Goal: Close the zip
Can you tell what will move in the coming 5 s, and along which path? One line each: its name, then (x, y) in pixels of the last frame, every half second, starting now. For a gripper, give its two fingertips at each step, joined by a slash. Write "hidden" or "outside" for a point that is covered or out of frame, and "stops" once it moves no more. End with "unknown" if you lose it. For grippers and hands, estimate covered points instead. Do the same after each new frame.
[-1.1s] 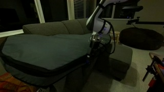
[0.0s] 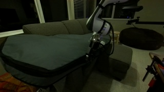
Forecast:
black zipper pull: (88, 63) (88, 63) (89, 64) (90, 63) (91, 62) (93, 61) (96, 58) (97, 57) stops
gripper: (90, 62)/(87, 60) (90, 63)/(87, 62) (89, 65)/(88, 65) (89, 64)/(89, 64) (91, 63)/(91, 63) (93, 61)/(93, 61) (97, 58)/(96, 58) (97, 57)/(97, 57) (99, 55)/(96, 54) stops

